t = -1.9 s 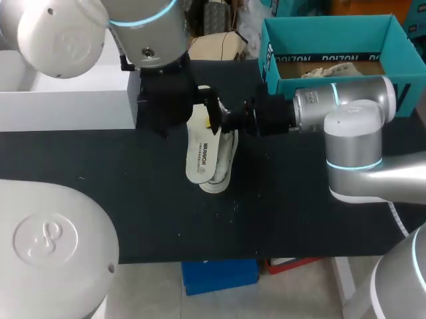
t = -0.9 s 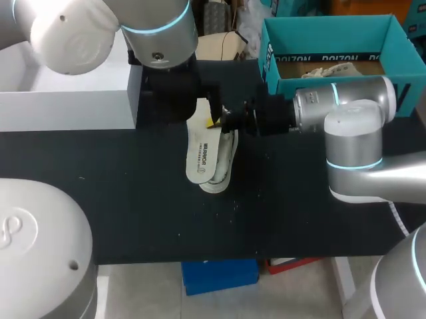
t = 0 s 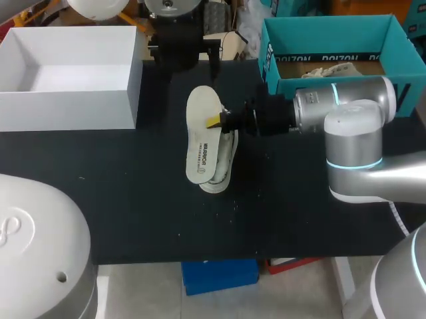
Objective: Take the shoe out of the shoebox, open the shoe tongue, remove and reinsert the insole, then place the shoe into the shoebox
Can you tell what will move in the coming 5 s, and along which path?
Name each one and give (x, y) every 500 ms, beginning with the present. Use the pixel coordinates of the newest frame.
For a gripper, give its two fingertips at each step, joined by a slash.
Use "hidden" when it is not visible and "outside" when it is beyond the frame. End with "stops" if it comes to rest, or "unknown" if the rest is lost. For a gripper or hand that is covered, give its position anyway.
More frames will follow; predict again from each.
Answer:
robot's left gripper: (213, 79)/(175, 80) (213, 63)/(176, 64) (224, 74)/(187, 75) (223, 100)/(183, 103) (221, 130)/(180, 133) (221, 142)/(179, 147) (207, 138)/(170, 145) (190, 137)/(166, 151) (181, 129)/(169, 150) (172, 135)/(169, 158) (166, 133)/(170, 154)

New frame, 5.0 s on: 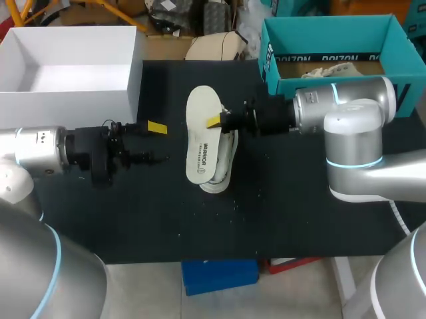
white insole: (203, 134) (203, 134) (203, 134) (203, 134) (203, 134) (204, 134) (196, 143) (189, 162) (188, 165) (193, 170) (196, 174)
robot's left gripper: (166, 133)/(170, 154) (177, 131)/(181, 146) (191, 133)/(192, 138) (201, 133)/(202, 137) (206, 136)/(207, 139) (208, 136)/(208, 138) (201, 142)/(201, 143) (193, 165)/(193, 167) (192, 167)/(191, 168) (196, 170)/(196, 172) (200, 175)/(199, 176)
robot's right gripper: (206, 125)/(206, 126) (205, 125)/(206, 126) (205, 125)/(206, 126) (205, 125)/(206, 126) (206, 125)/(206, 126) (206, 125)/(206, 126) (216, 123)/(226, 136) (237, 128)/(259, 136) (237, 132)/(264, 138) (253, 144)/(281, 151) (266, 162)/(293, 162)

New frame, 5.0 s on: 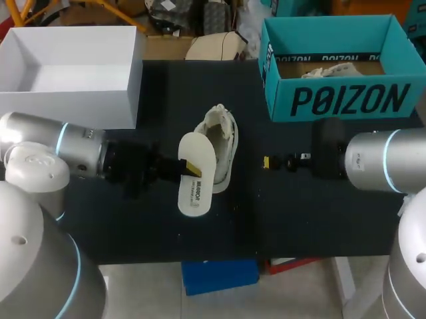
white insole: (196, 174) (201, 179) (196, 181) (202, 173) (209, 165) (213, 159) (214, 158) (215, 155) (216, 152) (217, 150) (218, 149)
robot's left gripper: (200, 175)/(199, 176) (205, 180)/(205, 182) (199, 182)/(198, 184) (208, 170)/(207, 171) (214, 165)/(213, 166) (217, 158)/(215, 159) (224, 149)/(207, 163) (222, 167)/(206, 179) (212, 169)/(211, 170) (217, 160)/(215, 162) (218, 159)/(216, 161)
robot's right gripper: (266, 162)/(293, 162) (273, 166)/(300, 164) (274, 165)/(302, 164) stops

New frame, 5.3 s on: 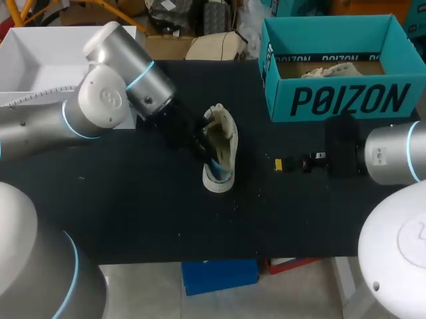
robot's left gripper: (220, 163)/(218, 164) (223, 156)/(201, 168) (206, 164)/(202, 165) (208, 167)/(205, 168) (210, 172)/(210, 172) (211, 168)/(210, 168) (212, 158)/(200, 161) (207, 165)/(207, 165) (210, 169)/(210, 169) (217, 169)/(217, 169) (222, 171)/(222, 171)

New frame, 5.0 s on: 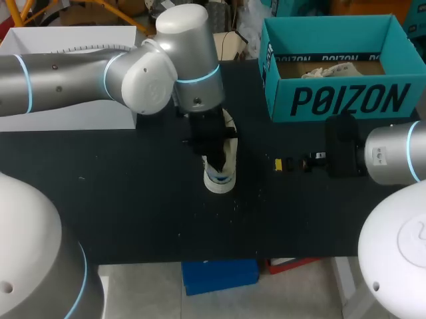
robot's left gripper: (222, 171)/(222, 171) (225, 179)/(225, 179) (225, 162)/(225, 162) (201, 108)/(201, 108) (201, 94)/(201, 94) (223, 118)/(223, 118) (212, 136)/(212, 136) (203, 124)/(203, 124) (215, 144)/(215, 144) (206, 142)/(206, 142) (170, 134)/(168, 135)

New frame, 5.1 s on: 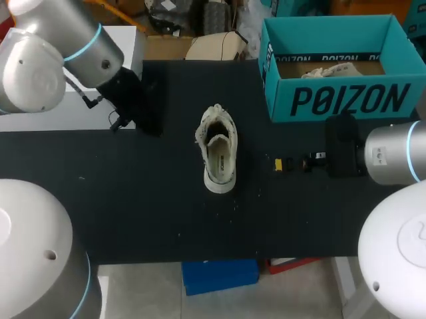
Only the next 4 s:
robot's left gripper: (161, 134)/(160, 135) (151, 135)/(136, 155) (153, 132)/(133, 161) (153, 131)/(133, 161) (153, 131)/(132, 161) (153, 131)/(132, 161) (155, 130)/(136, 161) (139, 121)/(125, 153) (128, 124)/(119, 156)
robot's right gripper: (277, 164)/(303, 163) (277, 164)/(303, 163) (277, 164)/(303, 163) (277, 164)/(303, 163) (277, 164)/(303, 163) (277, 164)/(303, 163) (277, 164)/(303, 163) (277, 164)/(303, 163) (260, 157)/(289, 156)

